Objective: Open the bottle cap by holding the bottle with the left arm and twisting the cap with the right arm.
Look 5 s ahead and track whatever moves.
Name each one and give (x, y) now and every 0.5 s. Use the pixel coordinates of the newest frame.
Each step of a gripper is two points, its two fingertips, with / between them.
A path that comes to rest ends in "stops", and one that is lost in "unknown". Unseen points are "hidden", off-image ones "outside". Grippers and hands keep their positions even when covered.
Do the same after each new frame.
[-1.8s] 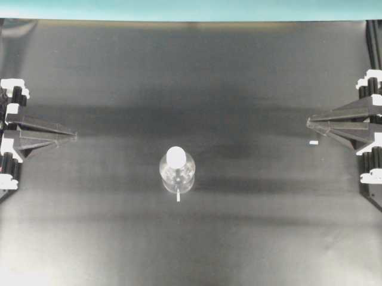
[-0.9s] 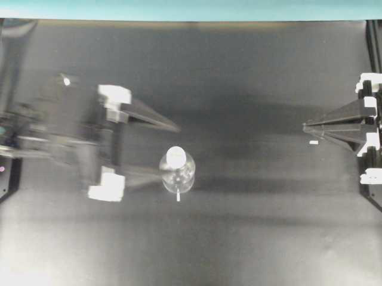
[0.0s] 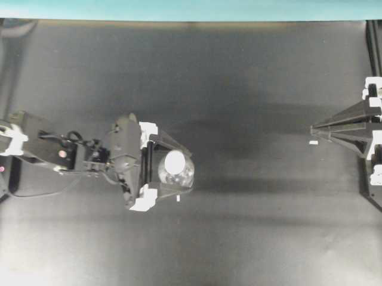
robot's left gripper: (200, 149)/(198, 190) (198, 158)/(197, 195) (192, 164)/(192, 199) (198, 162)/(196, 197) (202, 154)/(201, 189) (201, 154)/(200, 188) (200, 154)/(199, 188) stops
robot's right gripper: (318, 133)/(317, 127) (318, 133)/(318, 127) (318, 133)/(317, 127) (321, 140)/(321, 135) (300, 164)/(304, 139) (216, 170)/(231, 135) (172, 160)/(198, 130) (169, 165)/(195, 137) (176, 163)/(190, 146) (183, 166)/(184, 144) (185, 166)/(175, 145)

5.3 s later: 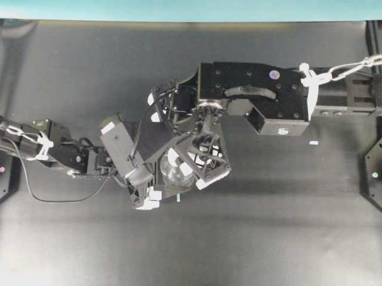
robot's right gripper: (188, 166)/(176, 146) (190, 167)/(181, 139) (185, 177)/(194, 133) (159, 158)/(193, 130) (168, 164)/(196, 141) (178, 161)/(193, 146) (175, 162)/(182, 142) (188, 167)/(183, 146) (187, 171)/(174, 152) (191, 171)/(174, 155) (193, 172)/(174, 158)

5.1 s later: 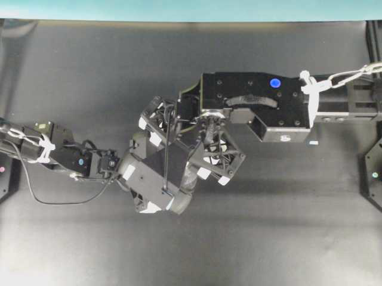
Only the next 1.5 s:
robot's right gripper: (194, 171)/(174, 157) (192, 168)/(174, 152) (206, 169)/(179, 136) (242, 168)/(231, 123)

